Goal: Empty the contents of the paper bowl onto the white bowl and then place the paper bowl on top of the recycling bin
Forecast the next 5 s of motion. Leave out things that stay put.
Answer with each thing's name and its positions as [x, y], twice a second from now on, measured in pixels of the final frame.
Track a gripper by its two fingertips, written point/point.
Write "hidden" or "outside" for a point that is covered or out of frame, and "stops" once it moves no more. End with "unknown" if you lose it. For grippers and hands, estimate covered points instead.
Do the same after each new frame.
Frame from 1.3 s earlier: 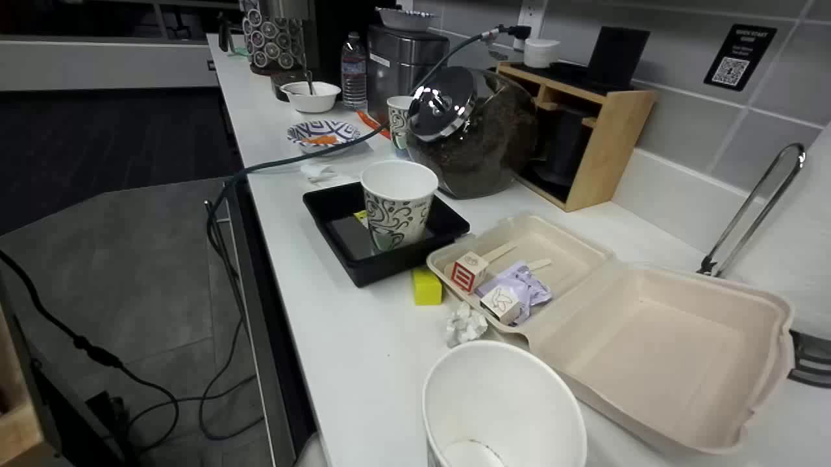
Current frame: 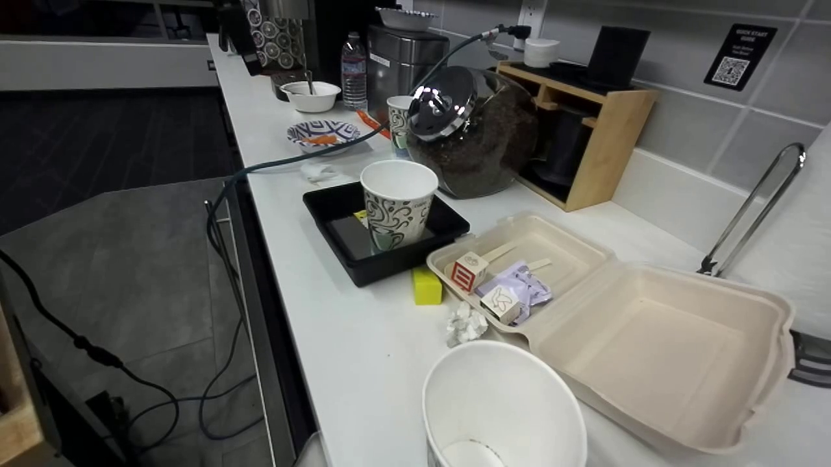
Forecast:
patterned paper bowl: [323, 136] [323, 136] [323, 136] [323, 136] [323, 135] [312, 118] [303, 81] [305, 64] [313, 55] [321, 49] [319, 41]
gripper: [258, 73]/[247, 47] [267, 121]/[262, 94] [272, 125]/[277, 95] [289, 147]/[300, 120] [299, 154]/[305, 141] [307, 129]/[308, 128] [294, 79]/[294, 78] [305, 59]/[305, 58] [302, 44]/[302, 43] [322, 58]/[322, 57] [317, 46]/[316, 46]

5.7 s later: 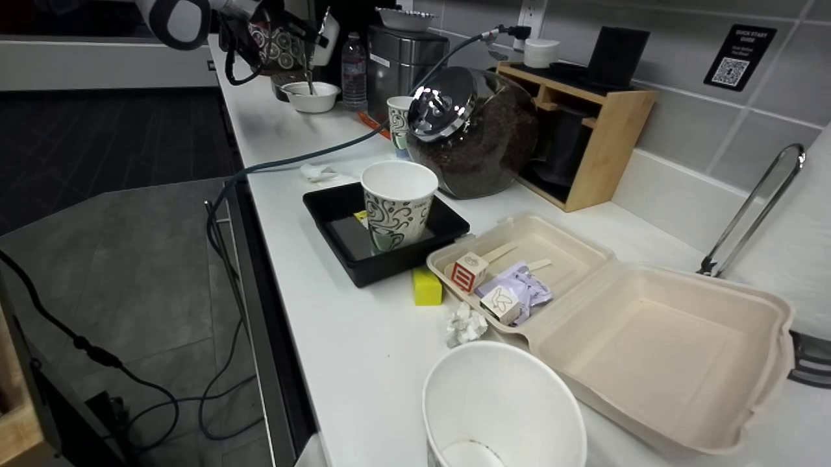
patterned paper bowl: [326, 39] [323, 40] [321, 38] [319, 33] [317, 29] [315, 26] [314, 25] [309, 20] [300, 10] [299, 6] [307, 2]
gripper: [325, 42]/[325, 42] [325, 43]/[325, 43] [318, 42]/[318, 41] [319, 40]/[318, 40] [315, 28]/[315, 28] [316, 23]/[315, 23] [318, 26]/[317, 26] [307, 26]/[306, 26] [296, 16]/[295, 15] [302, 16]/[302, 14] [314, 9]/[313, 8]

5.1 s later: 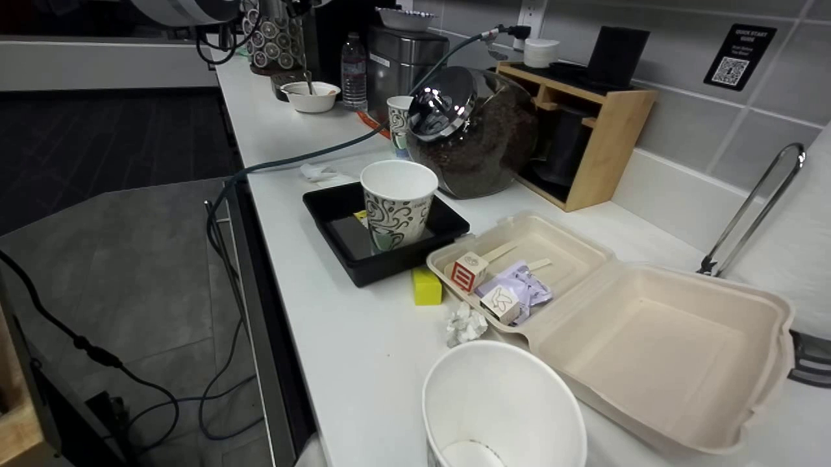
patterned paper bowl: [309, 0] hidden hidden hidden hidden hidden hidden [412, 0] [412, 0] hidden hidden
gripper: [317, 2]/[317, 0] outside outside outside outside outside outside outside outside outside outside

